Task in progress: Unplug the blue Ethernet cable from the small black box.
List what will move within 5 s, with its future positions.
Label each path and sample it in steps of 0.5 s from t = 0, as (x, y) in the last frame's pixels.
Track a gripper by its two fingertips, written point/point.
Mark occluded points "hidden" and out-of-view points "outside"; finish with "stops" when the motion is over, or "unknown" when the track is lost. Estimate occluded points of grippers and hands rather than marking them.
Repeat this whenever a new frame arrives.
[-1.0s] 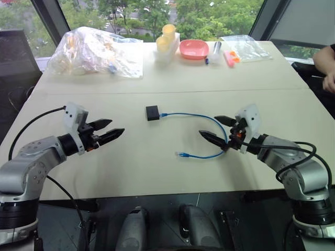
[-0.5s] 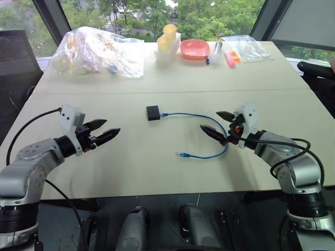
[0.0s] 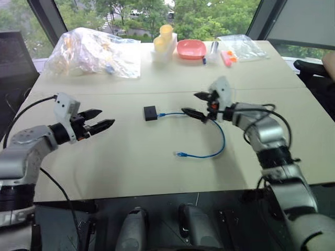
small black box: (152, 113) (152, 113) (150, 96) (147, 80) (146, 78) (146, 80) (144, 80) (137, 72) (141, 74) (142, 76) (143, 79)
blue Ethernet cable: (224, 130) (224, 130) (217, 125) (210, 120) (212, 117) (213, 118) (206, 116) (209, 104) (218, 105) (218, 107) (219, 108)
left gripper: (115, 120)/(102, 111) (116, 127)/(103, 117) (122, 106)/(113, 97) (129, 85)/(123, 78) (140, 78)/(136, 72) (149, 71)/(147, 70) (146, 70)/(144, 70) (135, 60)/(134, 63) (139, 62)/(138, 64) (140, 64)/(139, 67) (141, 66)/(140, 69)
right gripper: (181, 109)/(194, 94) (161, 123)/(172, 109) (160, 106)/(165, 98) (158, 89)/(159, 87) (159, 87)/(160, 84) (159, 88)/(161, 82) (161, 91)/(165, 77) (160, 81)/(169, 84) (152, 85)/(159, 87) (153, 84)/(158, 85) (154, 82)/(158, 84)

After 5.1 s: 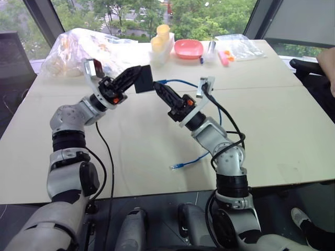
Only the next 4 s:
small black box: (143, 79) (144, 79) (148, 80) (130, 73) (145, 80) (150, 84) (151, 86) (149, 87) (150, 95)
blue Ethernet cable: (219, 109) (224, 104) (224, 104) (195, 104) (216, 104) (222, 107) (227, 107) (226, 109) (253, 124)
left gripper: (141, 67)/(140, 70) (141, 67)/(140, 69) (145, 69)/(144, 72) (124, 64)/(124, 66) (141, 70)/(140, 73) (146, 73)/(145, 76) (147, 75)/(146, 77) (146, 76)/(145, 79) (147, 87)/(146, 89)
right gripper: (154, 82)/(158, 84) (157, 80)/(159, 82) (164, 80)/(165, 82) (182, 88)/(184, 90) (161, 87)/(164, 89) (161, 85)/(163, 87) (161, 83)/(163, 85) (161, 84)/(163, 86) (204, 87)/(206, 89)

